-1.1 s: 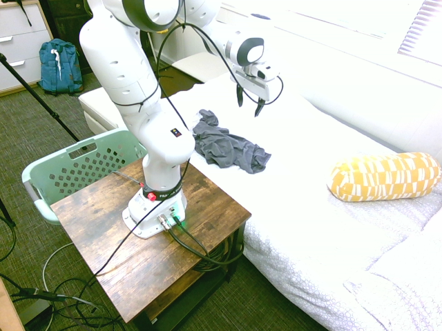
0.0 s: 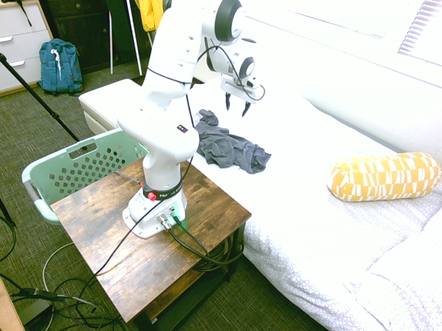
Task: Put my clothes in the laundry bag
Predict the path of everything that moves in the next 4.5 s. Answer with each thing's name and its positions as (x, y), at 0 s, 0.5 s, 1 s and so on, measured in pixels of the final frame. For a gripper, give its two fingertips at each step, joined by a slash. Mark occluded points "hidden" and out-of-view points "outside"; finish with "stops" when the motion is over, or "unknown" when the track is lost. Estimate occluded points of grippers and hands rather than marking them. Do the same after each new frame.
gray shirt: (227, 144) (227, 144) (227, 144) (227, 144) (227, 144) (226, 142) (192, 142) (140, 144) (93, 161) hidden
robot gripper: (228, 110)/(243, 116) (220, 125)/(235, 130) (212, 140)/(227, 144) (213, 143)/(224, 146) (217, 143)/(222, 145) (214, 129)/(218, 129) (173, 122)/(176, 122) (115, 123)/(119, 123) (91, 130)/(99, 130) (98, 134)/(116, 132)

